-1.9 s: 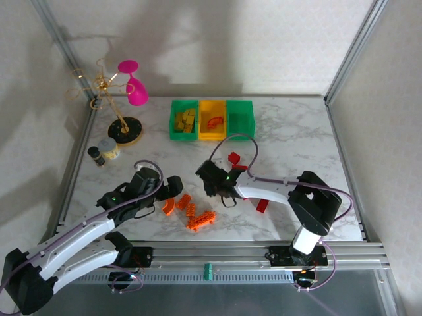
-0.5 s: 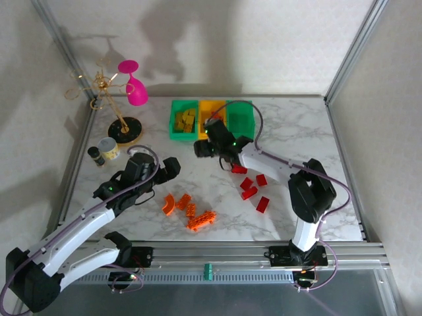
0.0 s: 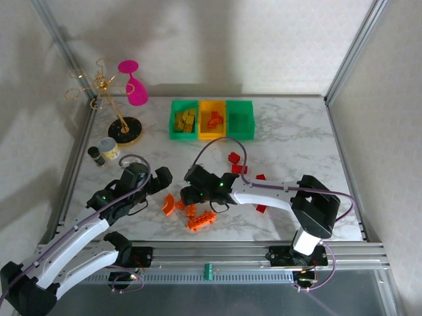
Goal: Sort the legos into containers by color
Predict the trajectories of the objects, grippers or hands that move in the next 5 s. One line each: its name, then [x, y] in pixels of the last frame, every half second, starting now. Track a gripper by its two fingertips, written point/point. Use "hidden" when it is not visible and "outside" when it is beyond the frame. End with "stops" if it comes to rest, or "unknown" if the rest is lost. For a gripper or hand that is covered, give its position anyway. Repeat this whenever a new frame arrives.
small orange lego brick: [191, 210] hidden hidden hidden hidden hidden [220, 127] stops
robot's left gripper: [146, 183]/[166, 173] [141, 187]/[162, 175] [141, 187]/[162, 175] [143, 187]/[164, 176] [153, 173]/[174, 164] [155, 168]/[176, 158] [145, 178]/[166, 167] [138, 183]/[158, 171] [135, 185]/[156, 173] stops
robot's right gripper: [186, 196]/[204, 191] [184, 212]/[200, 208] [193, 208]/[201, 206] [199, 184]/[206, 183] [206, 127]/[213, 127] [208, 125]/[219, 124] [188, 171]/[204, 168] [181, 198]/[198, 197] [179, 199]/[197, 198] [180, 200]/[198, 199] [192, 203]/[208, 202]

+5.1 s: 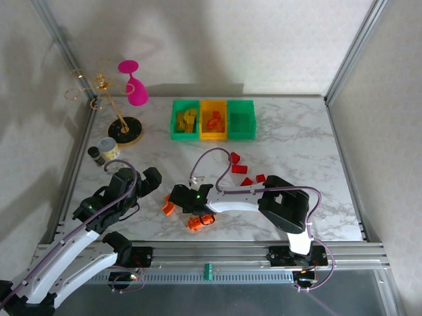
robot's left gripper: [134, 185]/[154, 172] [134, 185]/[154, 172] [136, 184]/[156, 171] [146, 174]/[166, 162] [152, 170]/[171, 158] [146, 172]/[165, 160] [145, 185]/[164, 174] [143, 192]/[162, 180] [141, 192]/[160, 180] stops
robot's right gripper: [190, 204]/[206, 203] [191, 204]/[201, 203] [193, 192]/[199, 191] [205, 138]/[211, 138] [209, 113]/[220, 113] [202, 147]/[218, 143] [209, 198]/[227, 191] [208, 230]/[225, 219] [201, 228]/[220, 214] [200, 225]/[219, 210] [201, 224]/[219, 209]

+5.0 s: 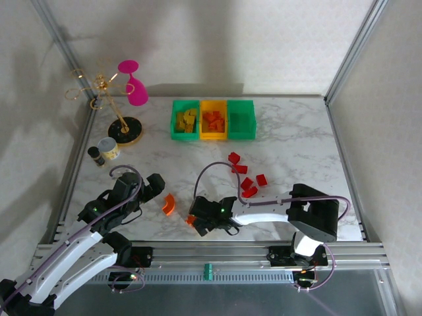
long orange lego piece: [200, 220] [201, 213] [203, 210] [205, 191] [207, 148] [212, 119] stops
robot's left gripper: [139, 192]/[158, 179] [138, 191]/[158, 179] [138, 190]/[158, 178] [139, 185]/[159, 172] [144, 173]/[164, 161] [144, 165]/[164, 154] [137, 171]/[157, 158] [126, 183]/[146, 169] [124, 186]/[144, 172] stops
robot's right gripper: [201, 224]/[219, 210] [197, 214]/[213, 203] [199, 211]/[205, 206] [202, 190]/[208, 188] [203, 134]/[209, 133] [209, 110]/[221, 110] [188, 142]/[206, 140] [169, 191]/[189, 189] [162, 204]/[182, 200] [169, 204]/[182, 201] [173, 205]/[181, 203]

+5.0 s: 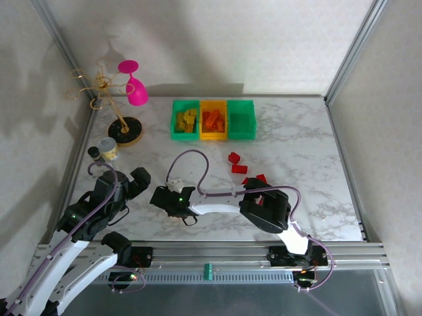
rectangular red lego brick: [239, 169] hidden [239, 169] [239, 169] [239, 169] [239, 169] [239, 169] [238, 169] hidden [239, 127] [239, 127]
robot's left gripper: [123, 187]/[143, 172] [131, 182]/[150, 168] [147, 173]/[166, 161] [152, 169]/[171, 158] [161, 178]/[180, 169] [162, 183]/[180, 174] [161, 183]/[180, 173] [162, 183]/[181, 174] [168, 173]/[189, 164] [171, 171]/[191, 162] [164, 175]/[184, 165]
robot's right gripper: [173, 205]/[181, 203] [188, 169]/[196, 169] [209, 125]/[216, 125] [210, 110]/[224, 110] [222, 142]/[241, 142] [228, 164]/[250, 165] [230, 166]/[247, 167] [231, 158]/[244, 159] [239, 116]/[252, 118] [234, 116]/[251, 118] [229, 154]/[249, 157]

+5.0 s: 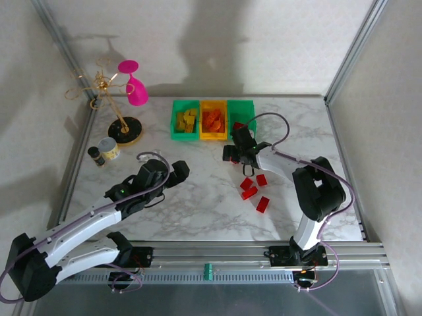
small red lego brick: [234, 157] hidden hidden hidden hidden [241, 113] [241, 113] [241, 113] [241, 113] [241, 113] hidden
robot's left gripper: [164, 175]/[184, 165] [162, 176]/[181, 167] [161, 176]/[181, 167] [166, 173]/[187, 164] [170, 169]/[191, 160] [170, 172]/[190, 164] [172, 186]/[191, 179] [172, 187]/[192, 180] [171, 187]/[191, 180] [175, 180]/[195, 173] [184, 171]/[206, 165]
robot's right gripper: [229, 154]/[249, 156] [228, 153]/[243, 157] [231, 153]/[241, 155] [236, 124]/[245, 126] [234, 112]/[248, 115] [234, 146]/[252, 147] [241, 176]/[257, 179] [237, 179]/[250, 180] [236, 178]/[244, 179] [236, 153]/[242, 154] [243, 110]/[250, 111]

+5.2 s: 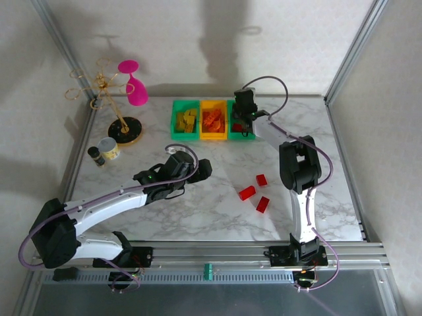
small red lego brick: [261, 180] [261, 180] [261, 180] hidden hidden hidden [234, 122] stops
robot's left gripper: [185, 170]/[207, 165] [187, 173]/[208, 169] [187, 186]/[208, 182] [186, 186]/[207, 182] [185, 185]/[206, 181] [182, 176]/[203, 171] [178, 171]/[199, 164] [179, 172]/[200, 165] [178, 182]/[199, 176] [179, 188]/[199, 182] [177, 188]/[197, 182]
robot's right gripper: [238, 109]/[249, 110] [245, 126]/[260, 129] [254, 171]/[271, 175] [256, 181]/[271, 185] [257, 178]/[264, 180] [247, 142]/[254, 144] [241, 115]/[253, 118] [240, 132]/[256, 135] [236, 169]/[255, 172] [237, 193]/[255, 199] [233, 187]/[251, 195]

